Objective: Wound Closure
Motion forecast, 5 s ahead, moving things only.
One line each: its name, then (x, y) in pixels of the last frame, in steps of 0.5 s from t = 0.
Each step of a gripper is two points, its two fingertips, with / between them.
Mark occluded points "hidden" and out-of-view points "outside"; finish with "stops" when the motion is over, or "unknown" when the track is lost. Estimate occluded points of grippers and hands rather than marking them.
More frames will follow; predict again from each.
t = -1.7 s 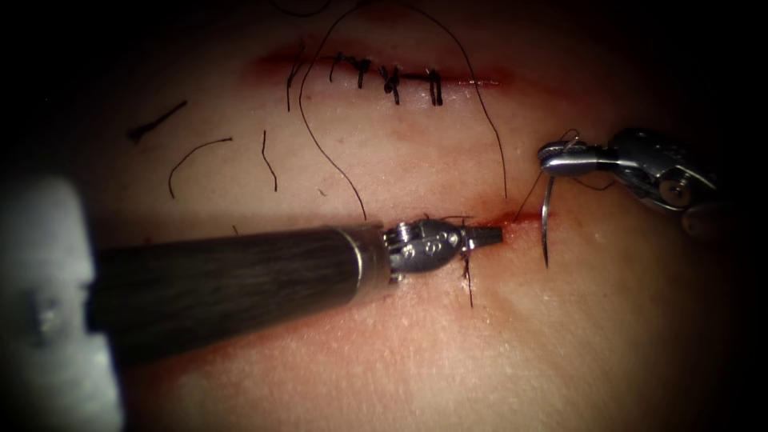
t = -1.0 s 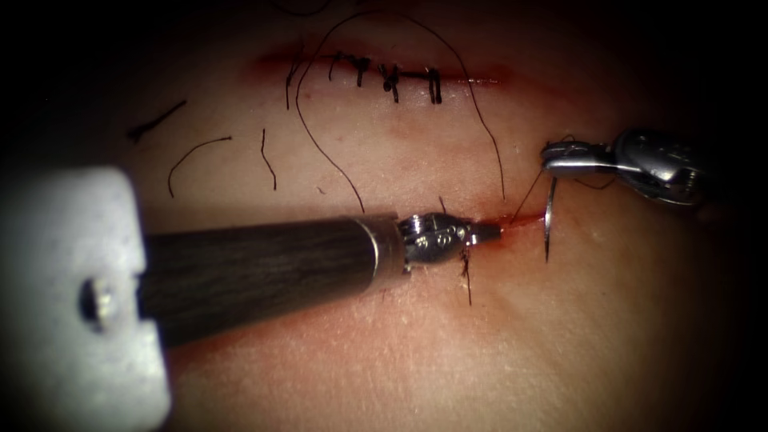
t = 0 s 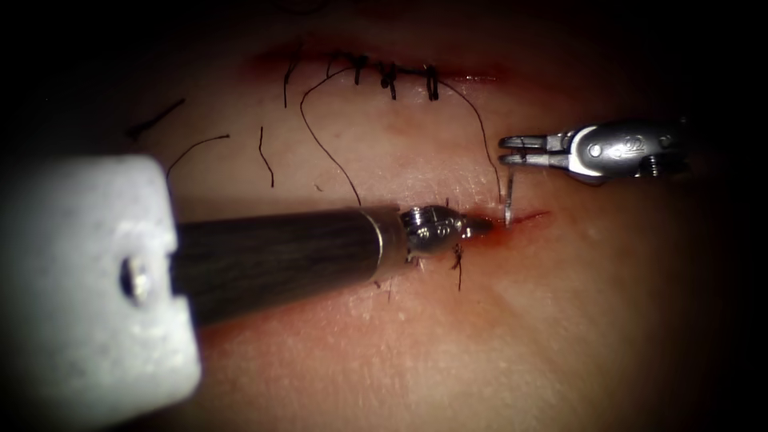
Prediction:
curved suture needle: (510, 186) (501, 191) (501, 195) (504, 200) (505, 202) stops
long black suture thread: (402, 134) (402, 135) (402, 145) (402, 157) (401, 162) (399, 168) (399, 163) (400, 152) (400, 155) (400, 167) (402, 174)
left gripper: (493, 222)/(493, 229) (490, 221)/(490, 229) (488, 221)/(488, 229) (487, 221)/(487, 228) (487, 221)/(487, 228) (488, 222)/(488, 229) (497, 231)/(497, 239) (511, 246)/(511, 256) (515, 259)/(515, 269) (511, 274)/(511, 283) (511, 275)/(511, 284)
right gripper: (499, 143)/(499, 158) (491, 153)/(491, 169) (489, 164)/(490, 180) (489, 175)/(490, 191) (487, 180)/(489, 196) (485, 180)/(486, 196) (484, 177)/(486, 192) stops

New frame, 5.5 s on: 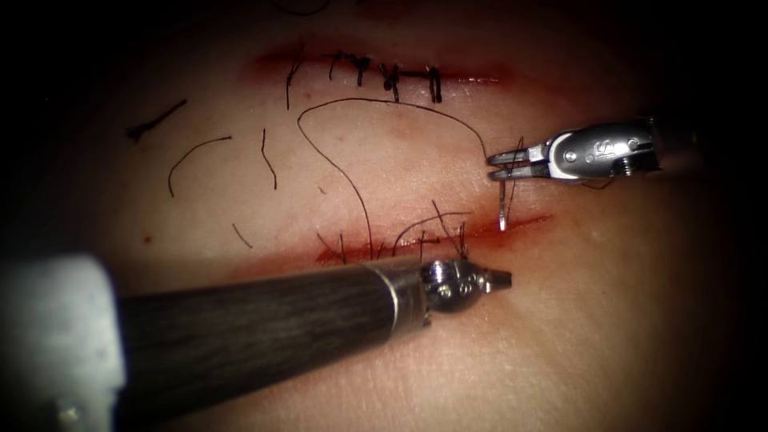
curved suture needle: (503, 199) (504, 204) (500, 209) (503, 211) (503, 212) (503, 214) (497, 211) (501, 221) (509, 240) (512, 243) (512, 246)
long black suture thread: (406, 161) (402, 164) (397, 172) (397, 168) (397, 166) (395, 160) (383, 156) (373, 199) (381, 193) (402, 156) (389, 195)
right gripper: (487, 161)/(488, 176) (485, 174)/(490, 188) (479, 180)/(482, 193) (481, 179)/(485, 192) (480, 178)/(485, 191) (479, 180)/(484, 193) (469, 180)/(473, 188) (470, 189)/(474, 198) (481, 221)/(485, 228) (485, 222)/(489, 230) (482, 210)/(486, 219)

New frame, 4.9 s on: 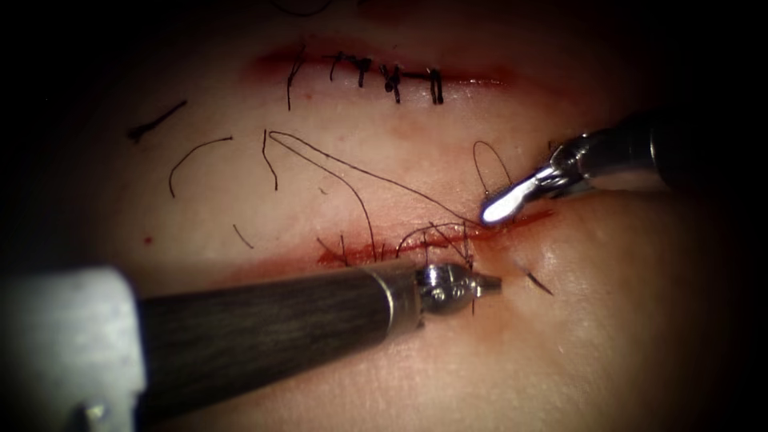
curved suture needle: (512, 246) (512, 248) (515, 253) (519, 259) (524, 265) (525, 266) (533, 270) (534, 268) (531, 280) (531, 264) (502, 169)
long black suture thread: (390, 194) (385, 199) (382, 203) (377, 216) (372, 229) (371, 232) (373, 232) (372, 224) (374, 223) (386, 195) (409, 152)
left gripper: (502, 281)/(502, 290) (502, 280)/(502, 289) (502, 281)/(502, 292) (503, 275)/(504, 294) (505, 269)/(507, 296) (545, 269)/(547, 314) (561, 273)/(563, 314) (566, 274)/(566, 299) (573, 294)/(572, 312) (584, 289)/(586, 309) (562, 202)/(566, 225)
right gripper: (481, 214)/(485, 222) (485, 197)/(490, 208) (486, 197)/(491, 208) (517, 177)/(527, 197) (548, 158)/(564, 186) (578, 159)/(594, 192) (572, 177)/(587, 212) (570, 184)/(584, 218) (571, 193)/(584, 227) (571, 208)/(586, 241) (566, 230)/(580, 265)

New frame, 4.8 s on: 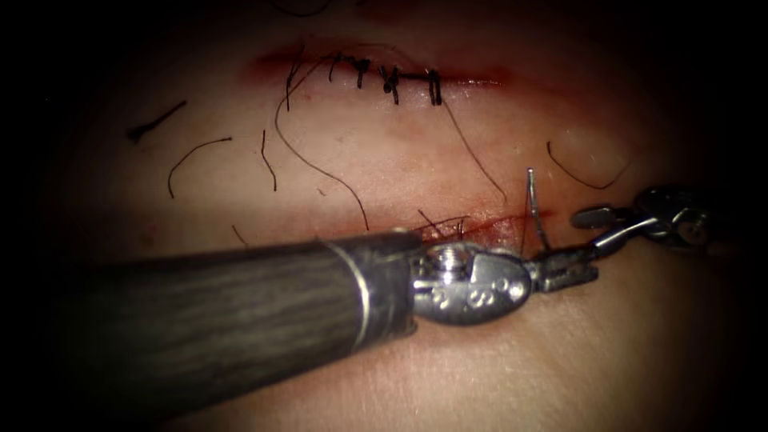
curved suture needle: (536, 218) (450, 96) (422, 111) (406, 137) (415, 176) (401, 190) (343, 172) (311, 162) (306, 160) (310, 163) (313, 165)
long black suture thread: (398, 149) (425, 156) (424, 158) (429, 164) (453, 207) (478, 254) (453, 227) (433, 211) (431, 210) (432, 211) (467, 226)
left gripper: (593, 253)/(598, 274) (515, 125)/(520, 152) (483, 141)/(487, 167) (464, 170)/(468, 194) (470, 214)/(473, 237) (454, 229)/(456, 251) (392, 207)/(396, 230) (360, 197)/(363, 219) (355, 196)/(359, 218) (359, 198)/(363, 221) (362, 200)/(366, 223)
right gripper: (571, 220)/(588, 252) (558, 246)/(569, 286) (526, 240)/(526, 284) (517, 254)/(512, 285) (531, 337)/(531, 345) (547, 411)/(547, 418) (635, 367)/(642, 408) (603, 304)/(606, 362) (533, 262)/(530, 315) (510, 253)/(508, 304) (532, 313)/(531, 338)

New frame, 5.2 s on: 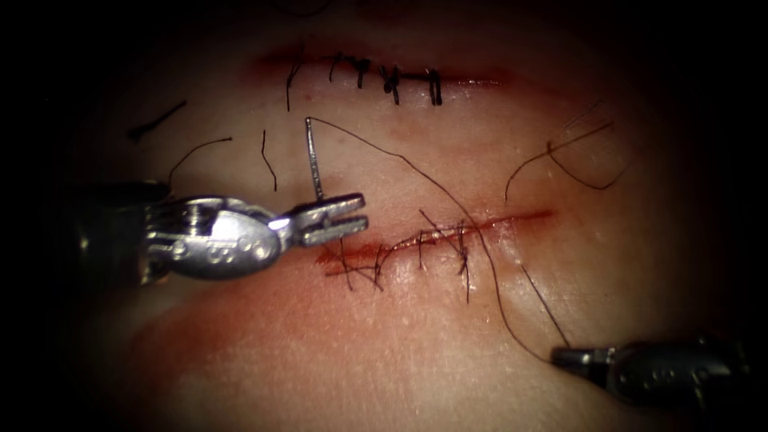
curved suture needle: (314, 166) (344, 172) (373, 179) (402, 186) (415, 159) (428, 132) (442, 106) (438, 142) (434, 179) (439, 270) (456, 308)
long black suture thread: (490, 236) (491, 246) (493, 256) (494, 266) (508, 258) (522, 249) (536, 240) (537, 242) (537, 244) (541, 245) (534, 246)
left gripper: (364, 200)/(367, 223) (396, 213)/(399, 239) (429, 226)/(430, 255) (462, 239)/(462, 271) (475, 206)/(476, 240) (488, 174)/(490, 209) (502, 142)/(504, 178) (489, 175)/(491, 204) (477, 208)/(478, 230) (480, 306)/(480, 326) (499, 354)/(498, 375)
right gripper: (552, 353)/(552, 360) (554, 310)/(549, 334) (556, 267)/(546, 309) (558, 224)/(544, 283) (540, 221)/(529, 279) (523, 217)/(514, 275) (505, 214)/(499, 271) (517, 210)/(507, 272) (529, 207)/(516, 273) (543, 164)/(518, 225) (497, 180)/(482, 235)

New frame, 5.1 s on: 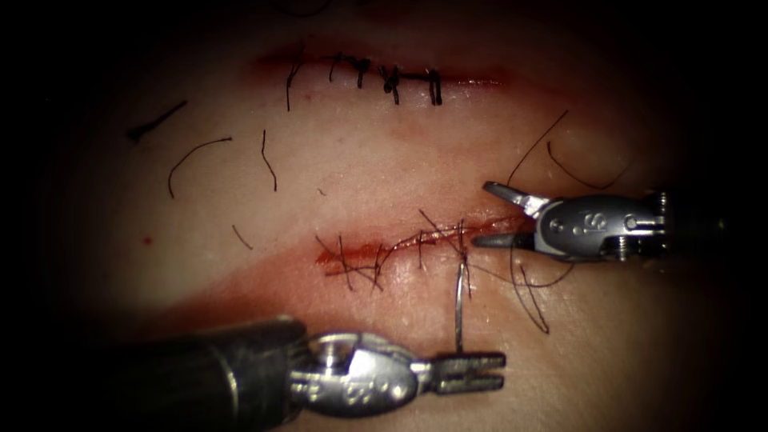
curved suture needle: (460, 312) (466, 263) (456, 215) (434, 178) (432, 186) (434, 206) (439, 222) (448, 219) (455, 218) stops
long black suture thread: (532, 246) (531, 259) (528, 255) (516, 242) (520, 228) (528, 215) (535, 204) (530, 198) (532, 197) (539, 200) (540, 200)
left gripper: (504, 360)/(503, 382) (514, 310)/(513, 334) (501, 255)/(500, 277) (474, 212)/(474, 232) (471, 219)/(471, 239) (473, 239)/(472, 258) (478, 253)/(478, 272) (487, 251)/(486, 270) (494, 249)/(493, 268) stops
right gripper: (485, 186)/(473, 241) (463, 254)/(458, 309) (457, 287)/(457, 343) (437, 304)/(448, 362) (468, 259)/(470, 310) (512, 199)/(500, 240) (548, 146)/(523, 181) (542, 128)/(515, 156) (556, 128)/(527, 153) (573, 138)/(544, 161) (575, 140)/(546, 163)

